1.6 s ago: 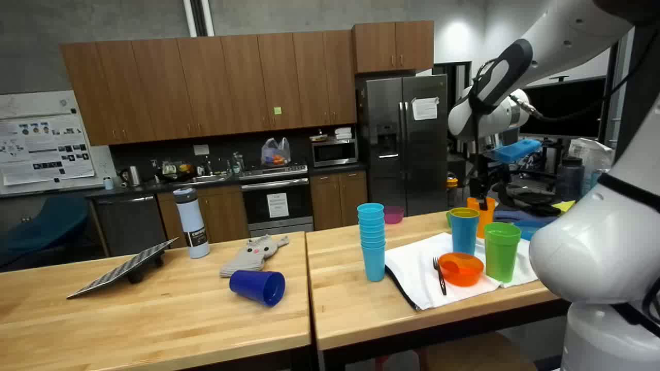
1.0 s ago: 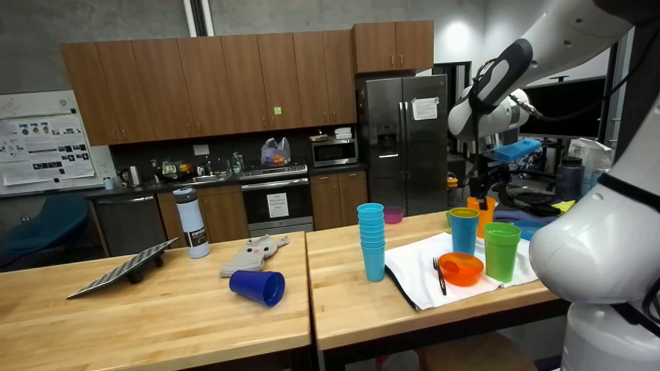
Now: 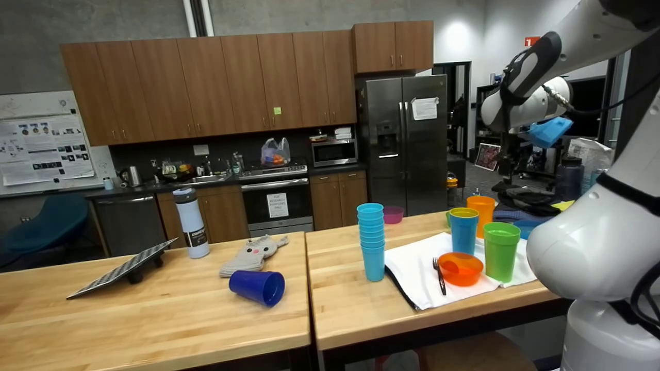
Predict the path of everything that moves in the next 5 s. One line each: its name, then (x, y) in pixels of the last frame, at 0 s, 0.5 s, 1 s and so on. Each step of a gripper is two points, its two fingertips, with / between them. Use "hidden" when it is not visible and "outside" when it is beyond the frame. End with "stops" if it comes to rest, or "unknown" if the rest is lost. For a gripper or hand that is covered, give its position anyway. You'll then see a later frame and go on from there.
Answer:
gripper: (522, 171)/(509, 184) (502, 171)/(488, 181) (464, 176)/(450, 185) (445, 202)/(429, 209) (458, 201)/(438, 206) (472, 188)/(450, 197) (474, 192)/(453, 202) (467, 202)/(447, 213) (461, 212)/(441, 224) (469, 217)/(448, 230) (476, 225)/(462, 233)

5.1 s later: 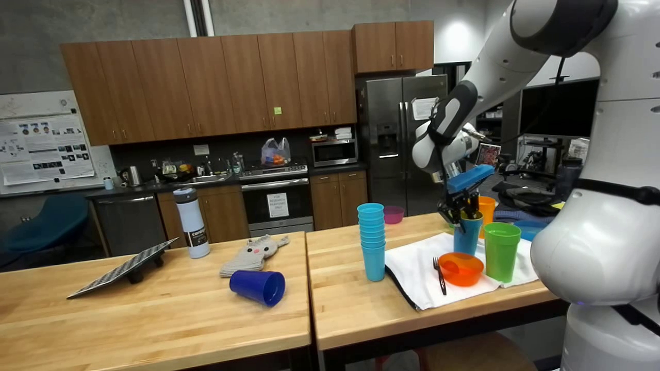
blue cup with yellow interior: (466, 233) (482, 232) (468, 220) (453, 208) (442, 214) (431, 221) (420, 229) (425, 225) (430, 222) stops
gripper: (475, 227)/(464, 233) (473, 228)/(471, 229) (465, 217)/(463, 219) (444, 203)/(441, 204) (432, 205)/(429, 205) (414, 214)/(412, 214) (412, 223)/(410, 223) (420, 225)/(418, 226) (426, 219)/(425, 220) stops

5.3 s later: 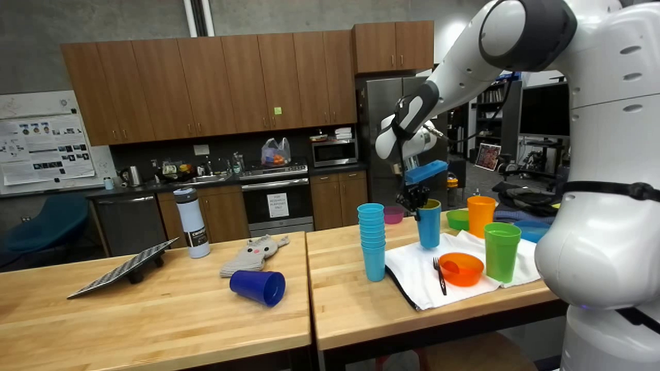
gripper: (421, 220)/(419, 221) (420, 223)/(418, 224) (420, 226)/(418, 227) (422, 226)/(415, 230) (427, 221)/(416, 228) (441, 200)/(424, 214) (453, 187)/(434, 201) (493, 194)/(467, 204) (497, 196)/(468, 206) (494, 211)/(462, 219) (493, 216)/(461, 222)

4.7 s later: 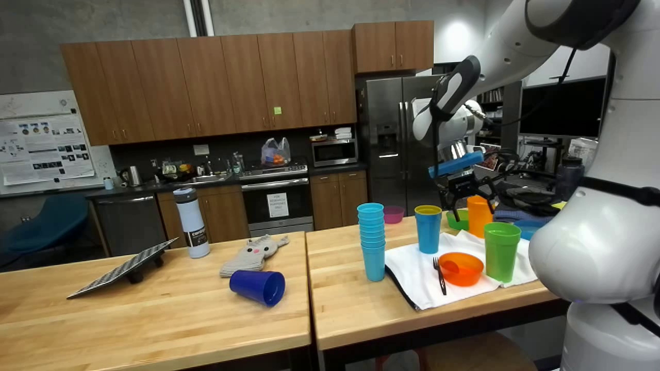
green cup: (501, 251) (501, 251) (501, 251) (508, 249) (507, 246) (506, 245) (506, 245) (517, 247) stops
gripper: (492, 215)/(461, 222) (497, 217)/(465, 224) (510, 220)/(476, 229) (526, 221)/(491, 228) (521, 221)/(487, 225) (517, 222)/(483, 225) (517, 224)/(484, 227) (525, 223)/(490, 225) (528, 223)/(491, 224) (525, 220)/(489, 222) (520, 222)/(485, 223)

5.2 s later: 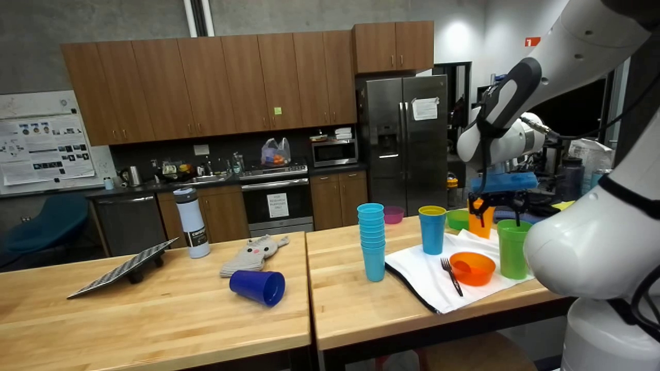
green cup: (515, 247) (515, 247) (514, 246) (514, 243) (515, 231) (516, 220) (517, 209) (506, 183) (484, 153) (464, 146) (441, 158)
gripper: (517, 225)/(484, 226) (505, 233)/(492, 234) (494, 241)/(492, 241) (496, 230)/(494, 231) (500, 202)/(497, 203) (500, 201)/(497, 201) (500, 201)/(497, 201) (490, 184)/(488, 185) (467, 124)/(464, 124) (453, 127)/(451, 127) (431, 148)/(429, 147)

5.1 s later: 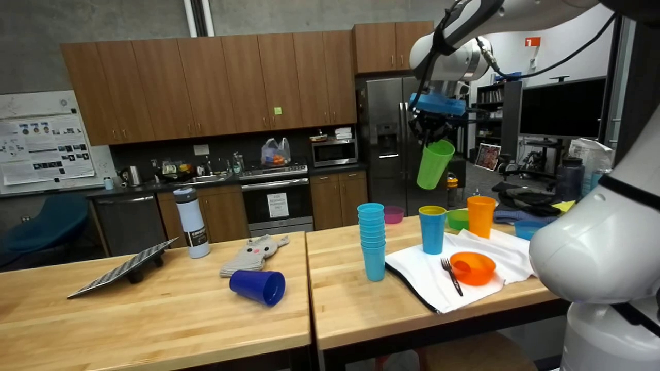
green cup: (434, 164) (434, 178) (437, 181) (439, 184) (441, 186) (441, 188) (437, 191) (434, 200) (432, 211) stops
gripper: (424, 153)/(422, 153) (423, 167)/(421, 167) (429, 172)/(427, 172) (433, 175)/(431, 174) (431, 173)/(429, 173) (430, 176)/(428, 176) (427, 179)/(425, 179) (425, 182)/(422, 181) (430, 181)/(417, 179) (430, 181)/(417, 179) (441, 181)/(418, 178)

